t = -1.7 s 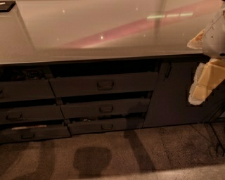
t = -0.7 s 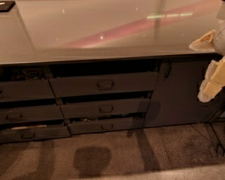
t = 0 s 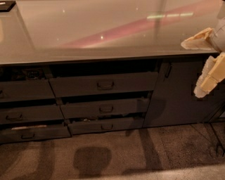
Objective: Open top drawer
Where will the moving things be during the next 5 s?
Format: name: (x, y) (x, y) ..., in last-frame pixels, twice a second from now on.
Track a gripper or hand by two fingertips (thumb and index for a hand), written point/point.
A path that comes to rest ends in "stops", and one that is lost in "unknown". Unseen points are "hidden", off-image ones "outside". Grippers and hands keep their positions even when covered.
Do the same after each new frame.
robot gripper: (182, 44)/(199, 96) (182, 44)/(197, 99) (183, 43)/(197, 101) (183, 42)/(197, 104) (178, 50)/(189, 105) (171, 60)/(181, 104) (166, 65)/(176, 103) (162, 66)/(173, 104) (152, 68)/(163, 104) (152, 69)/(165, 108) (152, 71)/(167, 112)
human hand: outside (8, 2)/(15, 4) (5, 3)/(11, 6) (1, 4)/(4, 7) (0, 5)/(2, 8) (0, 5)/(2, 8) outside outside outside outside outside

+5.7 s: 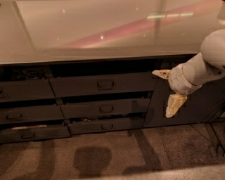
robot gripper: (153, 72)/(169, 116) (151, 72)/(166, 115) (149, 72)/(164, 114) (147, 73)/(162, 113) (144, 75)/(160, 111) (141, 75)/(156, 109) (137, 69)/(152, 100) (135, 69)/(151, 101) (130, 75)/(149, 108) (131, 75)/(150, 107) (134, 71)/(151, 100)

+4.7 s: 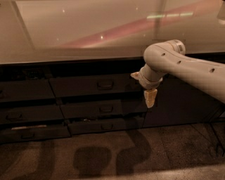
robot gripper: (131, 75)/(150, 107) (134, 71)/(150, 100) (134, 70)/(151, 97) (135, 68)/(151, 95) (135, 67)/(152, 95) (135, 68)/(152, 97) (133, 73)/(152, 102) (135, 72)/(154, 100) (138, 71)/(155, 97) (141, 69)/(157, 95) (142, 68)/(157, 95)

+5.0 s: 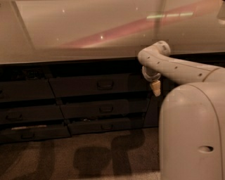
robot gripper: (142, 68)/(157, 95) (142, 68)/(157, 94) (143, 69)/(154, 90) (143, 70)/(150, 85) (143, 70)/(147, 80) (143, 70)/(147, 80) (144, 71)/(147, 81) (151, 72)/(152, 76) (156, 79)/(157, 81) (160, 89)/(160, 91) (161, 92)/(162, 94)

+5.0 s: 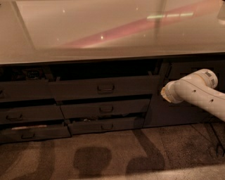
robot gripper: (161, 92)/(162, 94) (161, 92)/(164, 98) (160, 90)/(167, 104) (160, 87)/(170, 111) (159, 85)/(173, 118) (154, 86)/(166, 119) (149, 82)/(161, 115) (139, 73)/(152, 106) (134, 70)/(148, 103) (137, 69)/(149, 100) (141, 67)/(152, 98)

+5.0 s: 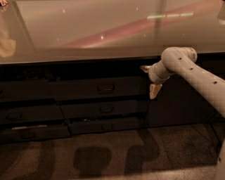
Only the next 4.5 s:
robot gripper: (141, 67)/(152, 98) (141, 71)/(151, 103) (141, 75)/(151, 108) (140, 74)/(151, 106) (139, 73)/(150, 103) (139, 73)/(149, 101) (139, 73)/(147, 99) (139, 74)/(144, 92) (139, 76)/(142, 88) (139, 76)/(142, 88)

